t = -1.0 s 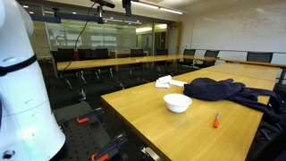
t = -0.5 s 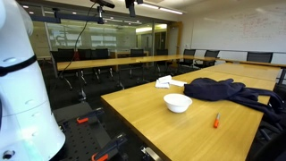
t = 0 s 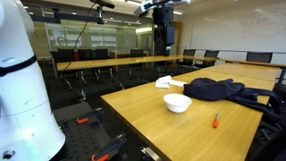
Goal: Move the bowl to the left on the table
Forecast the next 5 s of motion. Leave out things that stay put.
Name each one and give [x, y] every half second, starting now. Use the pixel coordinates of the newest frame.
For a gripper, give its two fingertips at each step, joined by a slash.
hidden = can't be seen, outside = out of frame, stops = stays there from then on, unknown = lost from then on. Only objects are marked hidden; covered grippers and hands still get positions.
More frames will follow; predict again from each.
white bowl: [177, 103] [177, 103] [177, 103] [177, 103] [178, 103] [180, 101] [165, 96] [152, 94] [146, 94] stops
gripper: [167, 54]/[159, 51] [168, 81]/[161, 74] [171, 82]/[163, 75] [184, 104]/[176, 93] [190, 117]/[185, 109] [185, 110]/[184, 109] [175, 102]/[175, 101] [160, 98]/[159, 98] [155, 99]/[154, 99] [161, 96]/[153, 92] [168, 82]/[154, 80]

